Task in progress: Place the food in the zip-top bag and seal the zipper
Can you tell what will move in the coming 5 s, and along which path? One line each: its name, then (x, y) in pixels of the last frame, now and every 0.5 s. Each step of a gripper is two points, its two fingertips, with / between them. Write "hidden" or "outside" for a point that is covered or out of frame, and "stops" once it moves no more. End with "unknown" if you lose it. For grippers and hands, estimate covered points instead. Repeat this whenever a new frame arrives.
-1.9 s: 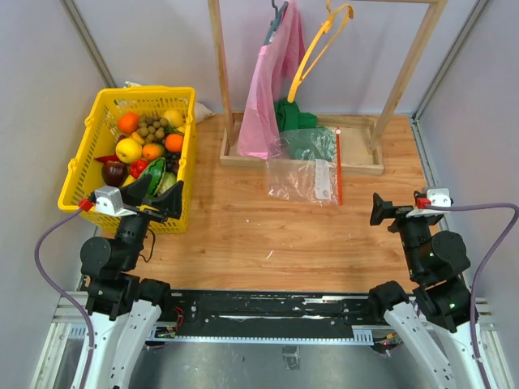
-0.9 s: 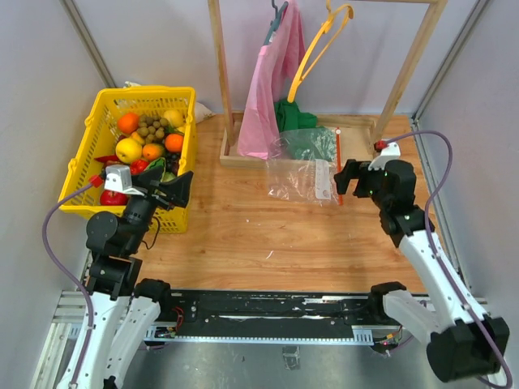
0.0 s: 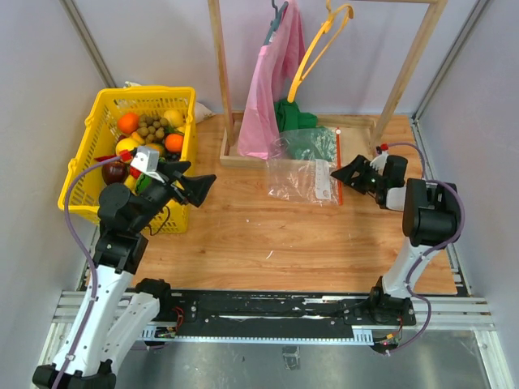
clear zip-top bag: (304, 166) (303, 166) (299, 167) (297, 170) (291, 177) (284, 186) stops
robot's left gripper: (192, 163)/(215, 174) (218, 169)/(238, 177) (228, 174)/(248, 179) (246, 179)/(265, 180) (263, 172)/(281, 172) (266, 177)/(277, 176) (262, 177)/(269, 176) (263, 178)/(270, 176) (262, 178)/(270, 177) (259, 175)/(267, 173) (259, 175)/(267, 173)
robot's right gripper: (332, 174)/(343, 181) (332, 174)/(333, 175) (331, 174)/(331, 174) (319, 181)/(319, 181) (306, 191)/(306, 191) (288, 202)/(288, 202) (285, 202)/(286, 202) stops

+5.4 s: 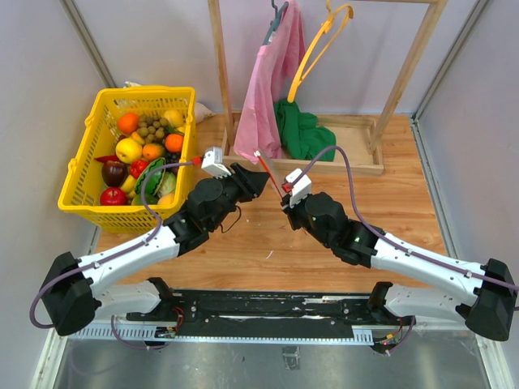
robot's left gripper: (260, 175)/(268, 172) (263, 177)/(270, 175) (268, 181)/(275, 179) (274, 183)/(274, 183) (272, 182)/(272, 182) (271, 183)/(271, 183) (271, 183)/(271, 183) (271, 183)/(271, 183) (267, 187)/(267, 187) (265, 188)/(268, 187) (266, 190)/(279, 187)
robot's right gripper: (281, 202)/(282, 202) (281, 202)/(281, 201) (280, 201)/(280, 200) (278, 202)/(282, 199) (277, 205)/(291, 195) (274, 200)/(291, 188) (280, 199)/(296, 190) (284, 199)/(294, 192) (307, 184)/(307, 184) (304, 186)/(304, 186) (291, 191)/(291, 191)

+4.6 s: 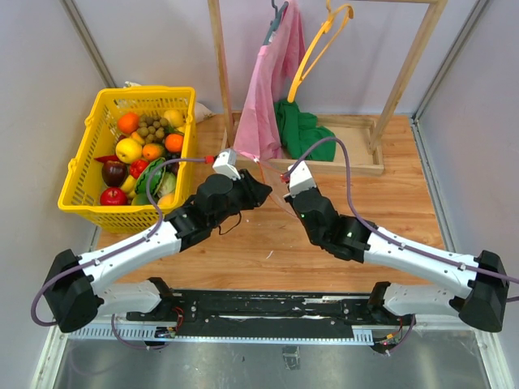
clear zip-top bag: (283, 186) (275, 188) (273, 190) (273, 192) (277, 192) (284, 192) (289, 192) stops
robot's left gripper: (265, 188)/(271, 187) (267, 192)/(278, 188) (267, 202)/(267, 202) (265, 186)/(265, 186) (268, 191)/(268, 191) (268, 193)/(268, 193) (280, 193)/(280, 193) (273, 199)/(273, 199) (269, 200)/(269, 200) (268, 194)/(275, 193) (257, 188)/(271, 186)
robot's right gripper: (300, 188)/(301, 188) (290, 190)/(290, 190) (292, 188)/(293, 188) (290, 185)/(298, 180) (286, 182)/(289, 180) (321, 171)/(321, 171) (320, 179)/(321, 179) (313, 185)/(318, 182) (316, 183)/(316, 183) (307, 187)/(307, 187) (304, 185)/(304, 185)

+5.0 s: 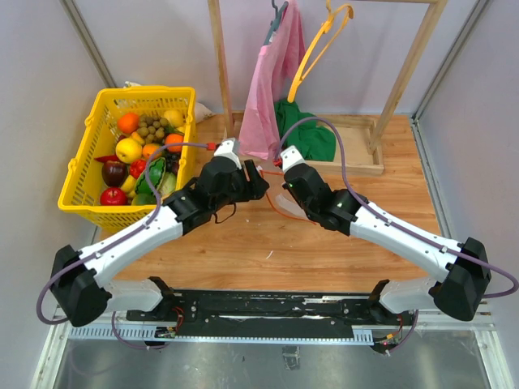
yellow apple: (129, 150) (129, 150) (129, 150) (129, 150) (129, 150) (130, 149) (148, 147) (171, 144) (194, 142) (237, 166) (263, 180)
robot's left gripper: (251, 185)/(267, 183) (182, 149)/(211, 141) (138, 146)/(166, 133) (113, 156)/(136, 137) (117, 160)/(136, 141) (123, 158)/(139, 142) (115, 148)/(133, 131) (136, 136)/(157, 122) (180, 142)/(201, 136) (234, 169)/(253, 169) (258, 178)/(276, 183)

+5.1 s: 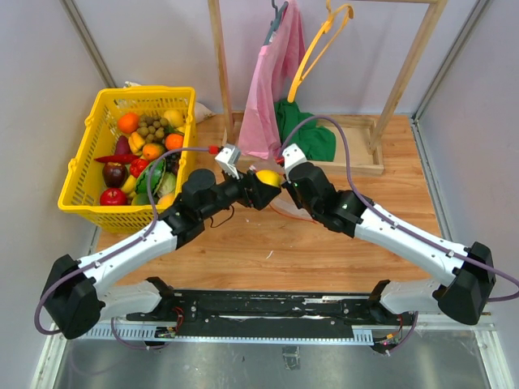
yellow apple: (268, 182) (273, 186) (273, 189) (274, 189) (287, 204) (304, 209) (308, 207) (301, 198) stops
robot's left gripper: (262, 180)/(280, 188) (267, 184)/(285, 193) (266, 187)/(285, 193) (266, 188)/(286, 193) (265, 186)/(288, 189) (250, 185)/(271, 184) (263, 196)/(264, 196) (268, 172)/(268, 172) (269, 180)/(269, 180) (257, 182)/(267, 183) (228, 166)/(253, 166)
robot's right gripper: (297, 186)/(297, 186) (292, 188)/(292, 188) (289, 190)/(289, 190) (287, 191)/(288, 191) (289, 190)/(289, 190) (290, 188)/(291, 188) (292, 188)/(292, 188) (312, 176)/(312, 176) (315, 175)/(315, 175) (309, 178)/(309, 178) (301, 181)/(302, 181)

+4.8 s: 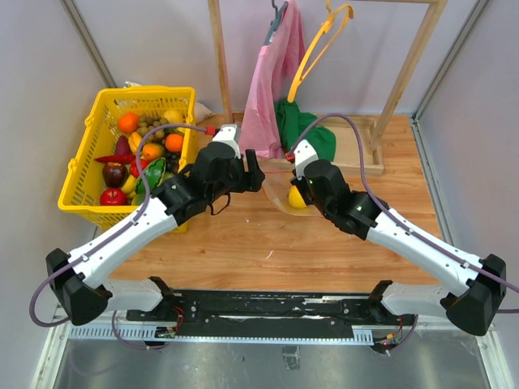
robot's left gripper: (242, 173)/(264, 174) (176, 144)/(205, 138) (140, 144)/(168, 131) (160, 141)/(179, 130) (164, 146)/(184, 135) (167, 142)/(179, 135) (157, 135)/(170, 128) (149, 137)/(161, 130) (157, 156)/(171, 148) (154, 146)/(174, 135) (163, 149)/(182, 137)

